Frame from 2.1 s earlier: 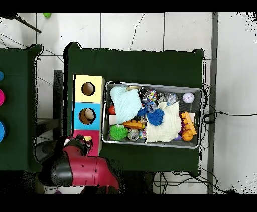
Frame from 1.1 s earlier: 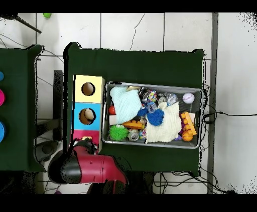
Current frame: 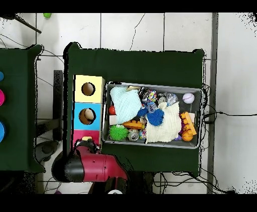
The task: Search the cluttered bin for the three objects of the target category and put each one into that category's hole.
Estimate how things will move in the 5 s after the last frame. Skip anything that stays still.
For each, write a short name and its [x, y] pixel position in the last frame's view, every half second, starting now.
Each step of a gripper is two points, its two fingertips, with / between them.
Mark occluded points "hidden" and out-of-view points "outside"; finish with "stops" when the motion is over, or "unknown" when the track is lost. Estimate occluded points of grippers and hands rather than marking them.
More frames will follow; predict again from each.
gripper: [93, 139]/[93, 139] [92, 137]/[92, 137] [91, 137]/[91, 137] [90, 140]/[90, 140] [88, 139]/[88, 139] [89, 139]/[89, 139] [91, 141]/[91, 141] [87, 145]/[87, 145] [83, 155]/[83, 155] [103, 134]/[103, 134] [119, 125]/[119, 125]

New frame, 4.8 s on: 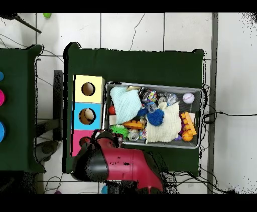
gripper: [113, 129]/[113, 129] [124, 119]/[124, 119] [127, 107]/[127, 107] [128, 98]/[128, 98] [132, 93]/[132, 93] [134, 91]/[134, 91] [136, 81]/[136, 81] [137, 75]/[137, 75] [139, 64]/[139, 64] [139, 59]/[139, 59] [135, 63]/[135, 63]

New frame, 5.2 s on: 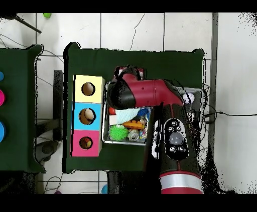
light blue cloth: [125, 104] [125, 104] [125, 104] [125, 104] [125, 104] [125, 104] [125, 104] [125, 104] [124, 104] [127, 105] [138, 106]
gripper: [133, 65]/[133, 65] [130, 67]/[139, 68] [130, 67]/[139, 68] [130, 70]/[139, 71] [131, 74]/[139, 75] [128, 84]/[136, 85] [125, 97]/[133, 97] [123, 102]/[130, 102] [124, 103]/[130, 103] [129, 101]/[129, 101] [143, 109]/[143, 109]

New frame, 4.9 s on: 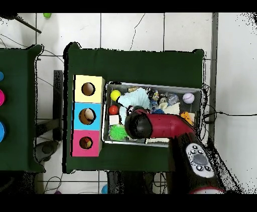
light blue cloth: [134, 106] [153, 108] [157, 107] [156, 106] [156, 109] [141, 113] [127, 116] [122, 118] [120, 117] [116, 109] [114, 102]
wooden cube: [133, 92] [132, 94] [130, 97] stops
gripper: [139, 107]/[140, 107] [159, 112]/[160, 112] [163, 109]/[164, 109] [162, 107]/[162, 107] [163, 111]/[163, 111] [147, 116]/[147, 116] [132, 120]/[132, 120] [127, 122]/[127, 122] [125, 120]/[125, 120] [120, 113]/[121, 113] [118, 104]/[118, 104]

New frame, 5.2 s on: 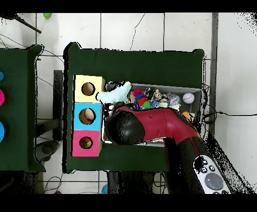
light blue cloth: [114, 100] [128, 108] [126, 105] stops
blue spiky ball: hidden hidden hidden hidden hidden [155, 118] [155, 118] [155, 118] [155, 117] [153, 116] [150, 114]
gripper: [118, 103]/[119, 103] [116, 103]/[125, 102] [124, 102]/[134, 101] [144, 101]/[153, 101] [154, 105]/[163, 105] [151, 111]/[160, 109] [149, 116]/[157, 113] [157, 120]/[165, 119] [156, 122]/[163, 120] [151, 117]/[158, 114] [153, 115]/[153, 115]

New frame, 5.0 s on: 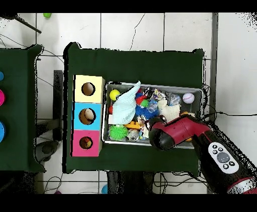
blue spiky ball: [150, 114] [148, 113] [142, 110] [135, 109] [135, 110] [139, 114] stops
gripper: [153, 115]/[153, 115] [151, 115]/[151, 115] [143, 115]/[143, 115] [132, 115]/[140, 115] [131, 116]/[140, 116] [145, 118]/[154, 118] [155, 120]/[163, 119] [156, 118]/[164, 117] [160, 117]/[167, 114] [163, 117]/[170, 114] [167, 115]/[167, 115]

